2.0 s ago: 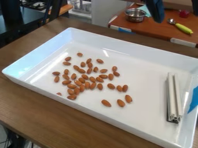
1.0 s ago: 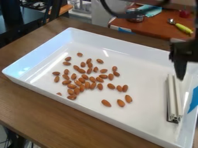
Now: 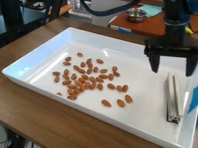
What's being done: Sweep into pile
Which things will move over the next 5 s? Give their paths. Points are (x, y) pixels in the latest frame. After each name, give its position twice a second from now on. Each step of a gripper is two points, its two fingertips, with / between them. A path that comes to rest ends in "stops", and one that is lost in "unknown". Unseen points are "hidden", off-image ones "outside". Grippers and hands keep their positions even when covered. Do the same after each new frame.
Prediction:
silver metal bar: (174, 97) (174, 97) (174, 97) (174, 97) (173, 97) (167, 96) (143, 91) (120, 85) (96, 79) (82, 76) (68, 72)
brown almonds: (89, 79) (89, 79) (89, 79) (89, 79) (89, 79) (88, 79) (84, 79) (81, 78) (77, 77) (66, 75) (55, 72)
black robot gripper: (155, 73)/(189, 77) (149, 78)/(181, 83) (149, 82)/(181, 87) (155, 87)/(183, 91) (159, 94)/(181, 97) (158, 99)/(175, 101) (135, 93)/(151, 96) (113, 86)/(126, 91) (90, 80)/(102, 85) (76, 76)/(88, 81) (63, 72)/(75, 76)

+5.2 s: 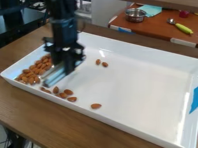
silver metal bar: (62, 71) (114, 83) (148, 102) (131, 101) (99, 94) (84, 89) (61, 78) (48, 68) (70, 32) (105, 51) (111, 65)
brown almonds: (50, 71) (50, 71) (50, 71) (50, 71) (49, 71) (48, 71) (44, 70) (41, 68) stops
black robot gripper: (58, 70)/(69, 74) (108, 83)/(121, 88) (140, 102)/(155, 108) (123, 101)/(137, 108) (92, 94)/(104, 100) (80, 89)/(91, 95) (55, 78)/(67, 83) (42, 67)/(53, 72) (63, 33)/(77, 36) (99, 51)/(112, 54) (105, 66)/(118, 69)

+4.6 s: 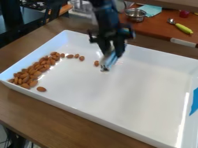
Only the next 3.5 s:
silver metal bar: (113, 55) (107, 64) (87, 57) (67, 50) (77, 43) (95, 36) (139, 60) (183, 96)
white plastic tray: (112, 84) (112, 84) (112, 84) (112, 84) (112, 84) (112, 84) (112, 84) (116, 86)
black robot gripper: (106, 55)/(119, 57) (101, 64)/(114, 67) (81, 58)/(94, 61) (61, 52)/(74, 54) (71, 45)/(84, 47) (88, 37)/(102, 39) (131, 63)/(148, 64) (175, 95)/(191, 97)

